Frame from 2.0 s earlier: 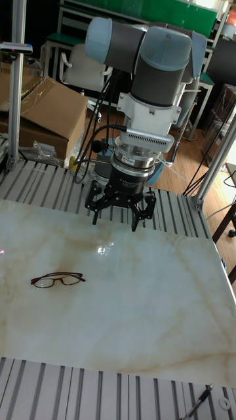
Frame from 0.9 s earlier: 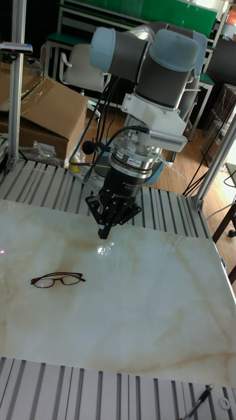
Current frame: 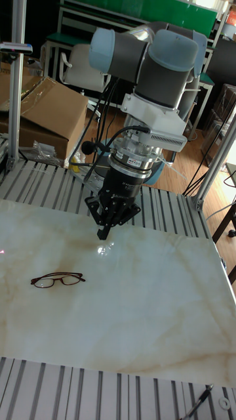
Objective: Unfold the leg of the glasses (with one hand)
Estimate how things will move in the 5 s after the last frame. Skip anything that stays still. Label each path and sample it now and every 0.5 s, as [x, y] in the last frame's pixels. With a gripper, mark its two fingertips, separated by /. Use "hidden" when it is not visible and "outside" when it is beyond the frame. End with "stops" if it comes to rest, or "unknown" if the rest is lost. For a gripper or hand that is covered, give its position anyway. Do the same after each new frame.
black two-finger gripper: [101, 239]/[104, 239] [101, 240]/[104, 239] [104, 241]/[108, 241] [110, 246]/[114, 245] [108, 251]/[111, 250] [102, 254]/[112, 251] [92, 256]/[103, 252] [88, 259]/[98, 254] [73, 261]/[83, 253] [63, 263]/[73, 254] [59, 266]/[68, 256]

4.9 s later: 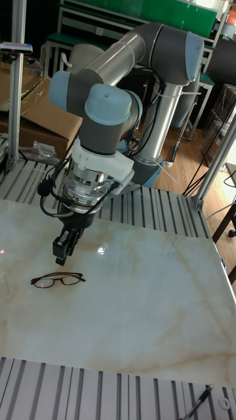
black two-finger gripper: [60, 265]/[69, 255] [58, 272]/[65, 262] [57, 276]/[62, 266] [56, 277]/[60, 269] [55, 278]/[58, 269] [51, 276]/[54, 268] [47, 274]/[51, 266] [45, 274]/[49, 265] [45, 277]/[49, 269] [46, 280]/[50, 272] [49, 282]/[52, 274]

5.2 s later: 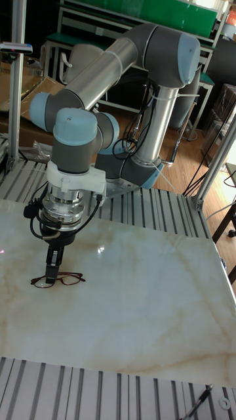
black two-finger gripper: [50, 283]/[53, 274] [53, 282]/[56, 273] [55, 281]/[58, 271] [54, 279]/[57, 268] [51, 280]/[54, 268] [49, 280]/[52, 268] [48, 280]/[50, 269] [49, 280]/[52, 269] [51, 280]/[53, 269] [52, 278]/[53, 273] [52, 277]/[53, 273]

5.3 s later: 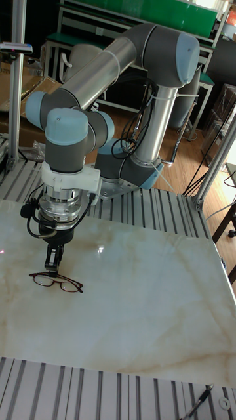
dark red glasses: [57, 282] [56, 281] [55, 279] [54, 277] [54, 275] [54, 273] [54, 271] [54, 269] [54, 267] [55, 266] [56, 263]
black two-finger gripper: [53, 276]/[53, 274] [52, 274]/[53, 271] [51, 271]/[52, 269] [50, 269]/[51, 266] [50, 266]/[51, 263] [51, 263]/[52, 261] [51, 261]/[52, 258] [50, 258]/[51, 256] [51, 256]/[52, 253] [52, 253]/[53, 250] [52, 249]/[53, 246]

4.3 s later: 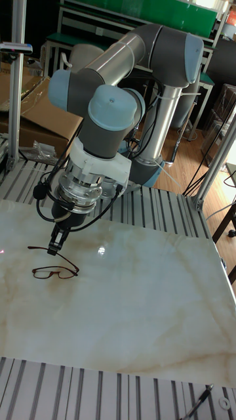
dark red glasses: [55, 266] [56, 264] [57, 262] [58, 262] [59, 261] [61, 263] [66, 271] [71, 279] [69, 281] stops
black two-finger gripper: [52, 254]/[53, 252] [52, 250]/[53, 248] [53, 247]/[54, 245] [53, 247]/[55, 244] [54, 246]/[55, 244] [55, 246]/[56, 243] [55, 250]/[58, 245] [56, 254]/[60, 246] [54, 254]/[59, 246] [53, 260]/[59, 250] [53, 264]/[60, 253]

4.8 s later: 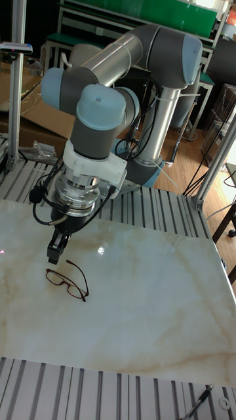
black two-finger gripper: [52, 263]/[59, 252] [54, 264]/[62, 254] [55, 266]/[64, 255] [56, 267]/[66, 257] [56, 271]/[66, 261] [58, 272]/[68, 262] [61, 273]/[71, 262] [64, 275]/[74, 265] [68, 276]/[78, 266] [73, 276]/[83, 266] [77, 276]/[87, 266]

